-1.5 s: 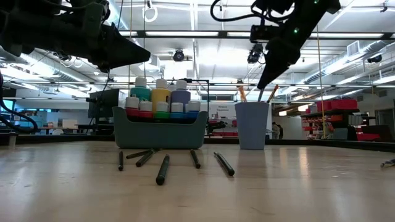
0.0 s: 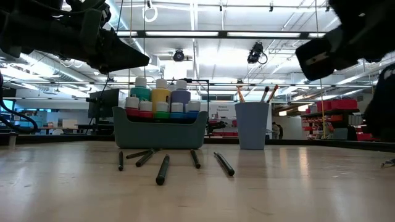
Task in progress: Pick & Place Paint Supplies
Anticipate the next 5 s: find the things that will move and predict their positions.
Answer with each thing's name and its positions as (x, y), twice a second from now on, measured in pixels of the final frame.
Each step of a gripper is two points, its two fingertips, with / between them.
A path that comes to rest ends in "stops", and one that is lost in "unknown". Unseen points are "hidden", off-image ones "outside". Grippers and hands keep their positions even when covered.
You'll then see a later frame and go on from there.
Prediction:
black paintbrush: (389, 163) (389, 163) (389, 163) (389, 163) (389, 163) (386, 151) (370, 153) (349, 118) (283, 47) (255, 60) (251, 81)
robot's right gripper: (346, 49)/(332, 56) (392, 98)/(372, 100) (384, 112)/(366, 114) outside/(380, 138) (392, 174)/(371, 172) (348, 147)/(346, 146) (316, 143)/(316, 143) (332, 88)/(332, 89) outside (235, 37)/(235, 37) (228, 66)/(228, 66)

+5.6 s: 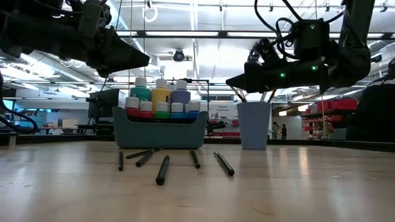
black paintbrush: (246, 107) (249, 116) stops
black paintbrush with gold ferrule: (121, 160) (121, 160) (121, 160) (121, 160) (121, 160) (117, 159) (75, 175) (31, 179) (94, 170) (129, 136) (153, 94)
black paintbrush with gold ferrule: (141, 154) (141, 154) (141, 154) (141, 154) (141, 154) (141, 154) (141, 154) (141, 154) (141, 154) (125, 151) (123, 151)
black paintbrush: (147, 157) (147, 157) (147, 157) (147, 157) (147, 157) (147, 157) (147, 157) (147, 157) (147, 157) (185, 153) (192, 153)
thick black paintbrush: (163, 170) (163, 170) (163, 170) (163, 170) (163, 170) (163, 170) (163, 170) (163, 170) (163, 170) (237, 163) (246, 162)
thin black paintbrush: (195, 158) (195, 158) (195, 158) (195, 158) (195, 158) (195, 158) (195, 158) (195, 158) (195, 158) (219, 157) (222, 156)
black paintbrush with silver ferrule: (225, 163) (225, 163) (225, 163) (225, 163) (225, 163) (225, 163) (225, 163) (225, 163) (225, 163) (252, 162) (253, 161)
robot's left gripper: (149, 63)/(150, 60) (149, 63)/(150, 60) (144, 60)/(140, 55) (123, 107)/(114, 103) (128, 137)/(121, 139) (127, 152)/(118, 155) (99, 154)/(89, 150) (87, 149)/(67, 148) (67, 170)/(54, 172) (66, 162)/(65, 162) (154, 74)/(154, 74)
robot's right gripper: (227, 82)/(227, 82) (224, 72)/(228, 73) (235, 0)/(232, 4) (211, 39)/(204, 42) (210, 45)/(203, 48) (210, 45)/(203, 48) (210, 45)/(203, 48) (210, 45)/(203, 48) (210, 45)/(203, 48) (210, 45)/(203, 48) (195, 30)/(194, 43)

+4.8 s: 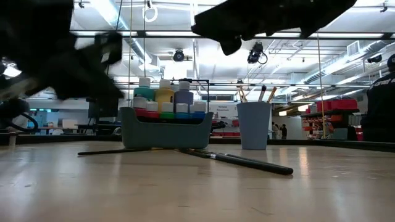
black paintbrush with gold ferrule: (133, 101) (183, 83) (214, 86) (174, 153) (177, 156) (180, 159) (179, 165) (175, 168) (205, 97) (240, 68) (268, 78)
thick black paintbrush: (246, 162) (246, 162) (246, 162) (246, 162) (246, 162) (246, 162) (241, 162) (235, 162) stops
black paintbrush with silver ferrule: (253, 161) (253, 161) (253, 161) (253, 161) (253, 161) (253, 161) (264, 159) (273, 156) stops
robot's left gripper: (122, 100)/(122, 101) (171, 60)/(171, 60) (191, 45)/(191, 45) (197, 36)/(196, 37) (181, 92)/(180, 92) (183, 110)/(183, 110) (185, 108)/(184, 108) (185, 108)/(184, 108) (184, 101)/(182, 101) (175, 31)/(175, 29) (173, 35)/(173, 34)
robot's right gripper: (196, 22)/(193, 30) (203, 37)/(201, 51) (204, 36)/(201, 50) (201, 43)/(199, 53) (222, 65)/(215, 72) (242, 137)/(235, 137) (272, 153)/(256, 152) (266, 171)/(259, 168) (254, 96)/(254, 96) (275, 52)/(275, 52) (293, 61)/(293, 61)

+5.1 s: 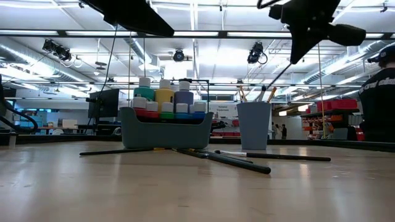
black paintbrush with gold ferrule: (273, 81) (261, 104) (254, 117) (254, 117) (254, 117) (254, 117) hidden hidden hidden (254, 117) (254, 117)
black paintbrush with silver ferrule: (273, 156) (273, 156) (273, 156) (273, 156) (273, 156) (273, 156) (273, 156) (275, 156) (275, 156) (261, 134) (251, 89)
robot's left gripper: (173, 35)/(173, 34) (173, 36)/(172, 35) (172, 37)/(172, 36) (166, 58)/(167, 56) (174, 55)/(176, 53) (176, 52)/(178, 51) stops
robot's right gripper: (293, 62)/(293, 62) (280, 78)/(279, 77) (262, 75)/(258, 71) (243, 55)/(242, 55) (258, 99)/(258, 100) (246, 129)/(247, 130) (229, 133)/(231, 133) (223, 150)/(226, 151) (223, 155)/(225, 155) (222, 138)/(222, 138) (229, 38)/(229, 38)

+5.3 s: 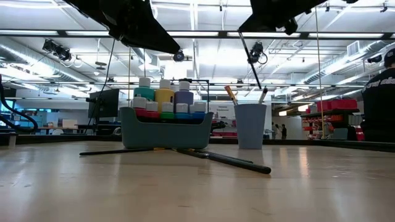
black paintbrush with silver ferrule: (249, 59) (247, 89) (245, 114) stops
robot's left gripper: (177, 51)/(179, 50) (177, 52)/(178, 51) (177, 52)/(178, 51) (167, 69)/(168, 67) (151, 120)/(152, 121) (144, 131)/(147, 133) (146, 129)/(149, 132) (152, 97)/(156, 98) (131, 67)/(135, 67) (140, 100)/(141, 98) (152, 118)/(158, 116)
robot's right gripper: (241, 30)/(241, 30) (241, 72)/(241, 72) (241, 81)/(242, 82) (232, 64)/(236, 65) (227, 36)/(231, 39) (227, 36)/(231, 38) (227, 35)/(231, 38) (227, 35)/(231, 38) (224, 31)/(227, 34) stops

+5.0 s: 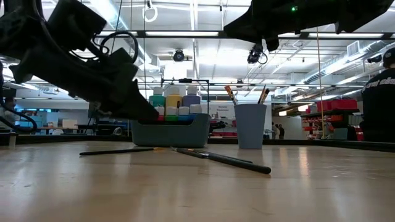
black paintbrush with gold ferrule: (124, 151) (124, 151) (121, 150) (123, 130) (132, 80) (142, 35) (148, 21) (149, 21) (162, 27) (206, 50) (249, 72)
robot's left gripper: (152, 118)/(158, 116) (158, 142)/(165, 142) (151, 156)/(156, 157) (156, 150)/(157, 150) (168, 78)/(168, 78) (175, 9)/(175, 9) outside outside outside outside (176, 1)/(176, 1)
robot's right gripper: (224, 30)/(227, 34) (224, 30)/(227, 34) (223, 28)/(226, 32) (223, 28)/(226, 32) (221, 23)/(220, 28) (195, 14)/(194, 21) (174, 3)/(173, 12) (173, 1)/(173, 2) (176, 7)/(176, 7) (232, 42)/(232, 42) (259, 60)/(259, 60)

